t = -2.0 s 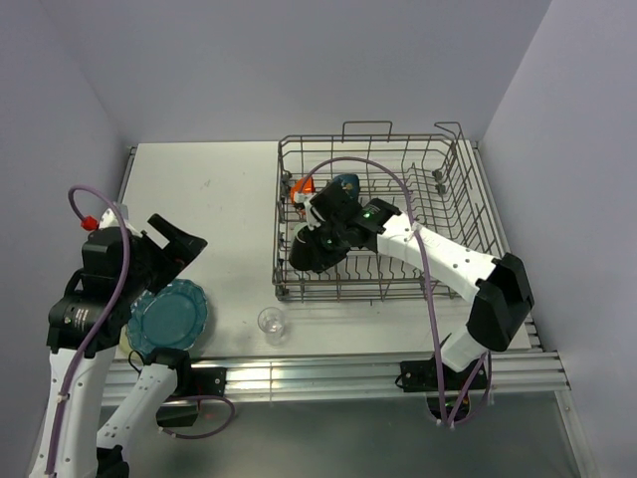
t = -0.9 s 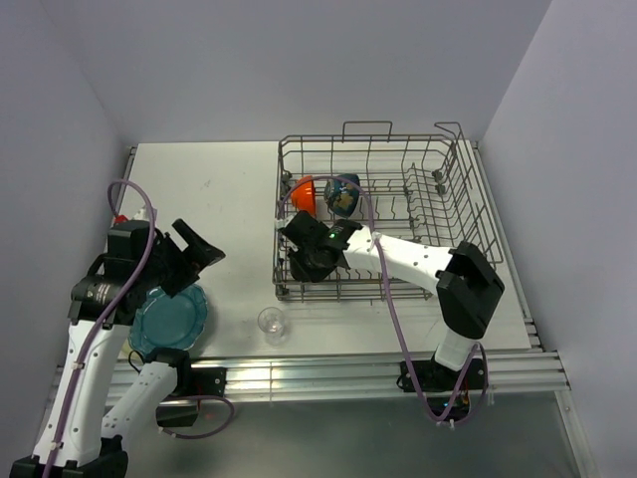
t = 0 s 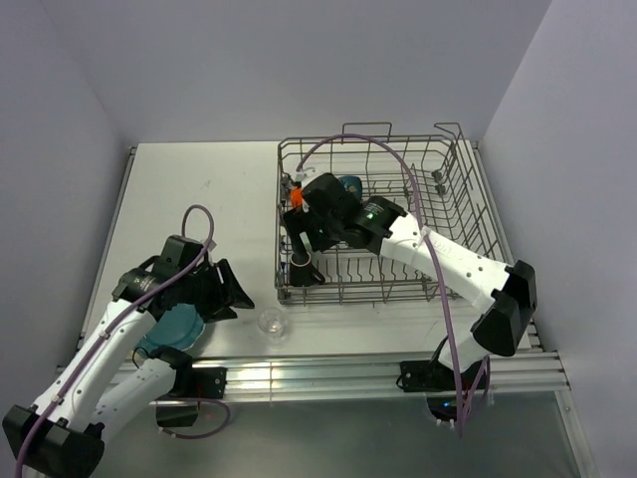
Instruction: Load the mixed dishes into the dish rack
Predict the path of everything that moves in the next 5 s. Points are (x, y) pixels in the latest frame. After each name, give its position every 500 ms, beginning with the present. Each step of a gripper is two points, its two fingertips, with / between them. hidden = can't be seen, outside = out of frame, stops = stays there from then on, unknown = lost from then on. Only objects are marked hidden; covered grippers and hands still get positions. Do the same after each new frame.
clear drinking glass: (272, 323) (272, 323) (272, 323) (273, 316) (294, 276) (305, 260) (301, 250) (303, 244) (313, 228) (323, 213) (336, 216)
robot's left gripper: (236, 314)/(252, 305) (249, 327)/(266, 319) (255, 331)/(266, 327) (258, 324)/(259, 324) (284, 280)/(284, 280) (300, 266)/(300, 266) (297, 254)/(297, 254) (296, 254)/(296, 254) (296, 256)/(295, 251) (213, 251)/(230, 226) (185, 300)/(208, 273)
robot's right gripper: (295, 249)/(324, 234) (313, 228)/(343, 218) (342, 210)/(374, 202) (332, 222)/(363, 215) (306, 240)/(320, 235) (308, 250)/(308, 253) (320, 255)/(311, 256) (318, 249)/(309, 252) (309, 249)/(305, 251) (313, 217)/(323, 220) (345, 224)/(363, 222)

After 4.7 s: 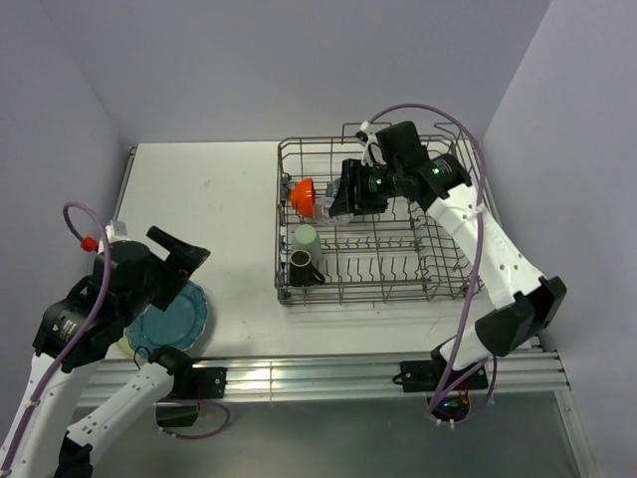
clear drinking glass: (332, 209) (338, 222) (344, 234) (344, 241) (342, 243) (342, 243) (342, 243) (342, 243) (342, 243) (342, 243) hidden
robot's left gripper: (185, 280)/(206, 251) (185, 302)/(209, 275) (187, 303)/(211, 276) (190, 302)/(216, 278) (175, 318)/(203, 300) (175, 310)/(201, 300) (195, 287)/(220, 281) (191, 281)/(216, 275) (188, 281)/(219, 273) (176, 282)/(203, 260) (159, 264)/(178, 237)
robot's right gripper: (331, 212)/(347, 212) (341, 232)/(359, 229) (339, 239)/(357, 234) (335, 247)/(359, 239) (335, 241)/(362, 232) (344, 241)/(371, 232) (342, 239)/(370, 230) (337, 244)/(364, 236) (337, 243)/(365, 236) (297, 261)/(321, 255) (231, 294)/(254, 285)

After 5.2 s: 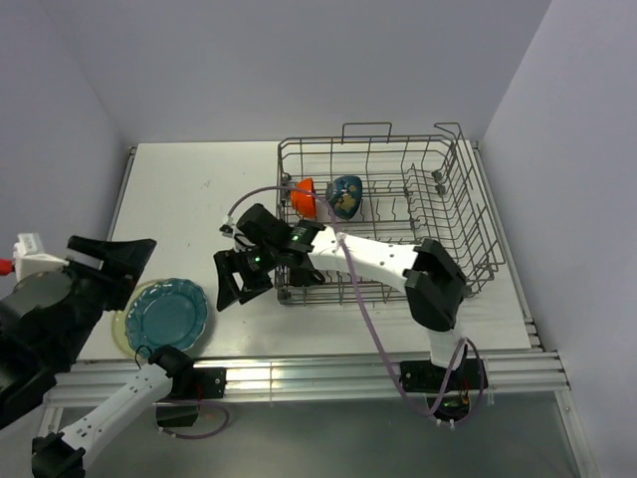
teal scalloped plate: (167, 317) (167, 317) (167, 317) (165, 318) (164, 318) (175, 311) (187, 288) (186, 290) (191, 271) (197, 253) (203, 234)
robot's left gripper: (141, 265)/(152, 239) (137, 268)/(144, 243) (141, 274)/(148, 249) (143, 277)/(150, 252) (144, 281)/(151, 256) (149, 282)/(156, 257) (152, 283)/(160, 259) (156, 285)/(164, 260) (160, 286)/(168, 261) (166, 289)/(174, 264) (178, 296)/(185, 270)
robot's right gripper: (219, 308)/(240, 302) (186, 300)/(208, 295) (203, 308)/(226, 300) (197, 318)/(217, 313) (195, 313)/(196, 313) (207, 306)/(208, 305) (215, 279)/(216, 279) (215, 279)/(216, 279) (217, 263)/(218, 264) (220, 251)/(221, 251) (232, 227)/(233, 228)

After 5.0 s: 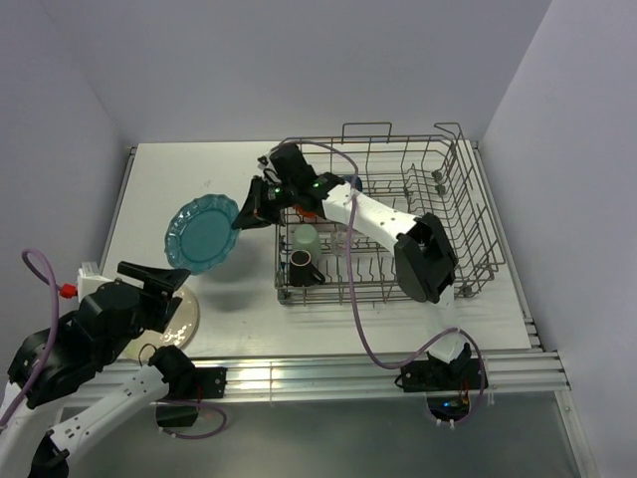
teal scalloped plate: (203, 234) (219, 212) (233, 222) (244, 231) (248, 241) (258, 239) (277, 230) (278, 226) (282, 230) (281, 226) (292, 229)
robot's left gripper: (179, 297)/(186, 270) (195, 290)/(203, 262) (210, 275)/(221, 247) (220, 270)/(227, 244) (231, 251)/(231, 243) (242, 252)/(242, 247) (262, 238)/(263, 234) (261, 235)/(262, 230) (264, 240)/(265, 236) (258, 229)/(261, 225) (269, 230)/(274, 226)
robot's right gripper: (233, 226)/(234, 227) (254, 205)/(254, 205) (271, 217)/(271, 218) (283, 227)/(284, 228) (289, 238)/(289, 239) (287, 226)/(295, 244) (284, 228)/(296, 246) (284, 228)/(293, 243) (285, 234)/(302, 248) (321, 239)/(350, 239) (330, 259)/(359, 234)

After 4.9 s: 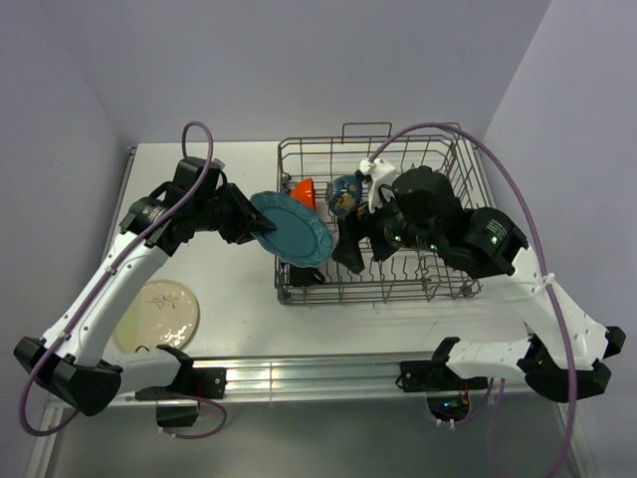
teal scalloped plate: (292, 229) (294, 229) (295, 230) (295, 230) (296, 231) (318, 226) (385, 195) (390, 191) (391, 189) (402, 208) (399, 228)
robot's left gripper: (269, 230)/(273, 226) (272, 231)/(276, 227) (273, 233)/(277, 229) (276, 231)/(280, 227) (272, 233)/(292, 207) (212, 199)/(225, 169) (198, 223)/(209, 192) (207, 228)/(219, 198) (208, 230)/(220, 200) (221, 231)/(234, 202) (219, 233)/(232, 204)
robot's right gripper: (334, 253)/(364, 232) (296, 273)/(321, 240) (276, 283)/(297, 250) (284, 254)/(294, 240) (286, 250)/(289, 245) (304, 249)/(308, 244) (372, 192)/(378, 191) (385, 185)/(390, 186) (385, 182)/(390, 183) (398, 206)/(403, 206) (394, 223)/(399, 223)

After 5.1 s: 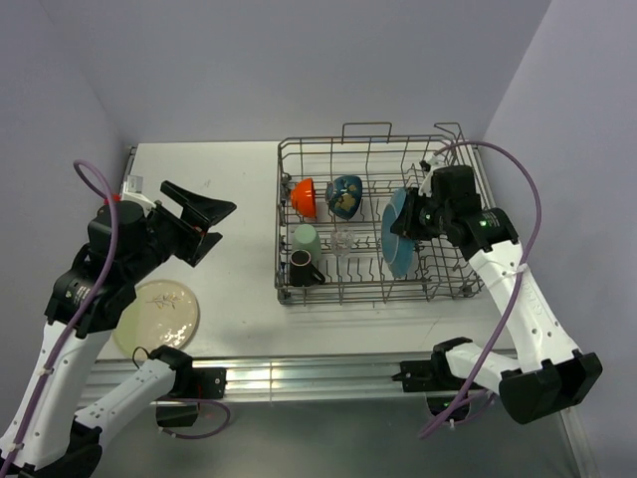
teal scalloped plate: (398, 233) (391, 245) (385, 244) stops
robot's left gripper: (219, 233)/(233, 205) (222, 233)/(235, 204) (223, 235)/(237, 206) (192, 254)/(210, 223) (132, 229)/(125, 208) (121, 250)/(104, 232) (130, 260)/(114, 238) (133, 260)/(117, 237) (142, 259)/(129, 235) stops
robot's right gripper: (392, 228)/(397, 229) (383, 243)/(388, 243) (365, 231)/(394, 228) (317, 197)/(348, 188) (209, 268)/(236, 252) (184, 304)/(208, 288) (185, 317)/(203, 308) (186, 312)/(194, 309) (193, 296)/(203, 290) (198, 294)/(208, 288) (195, 301)/(205, 296)

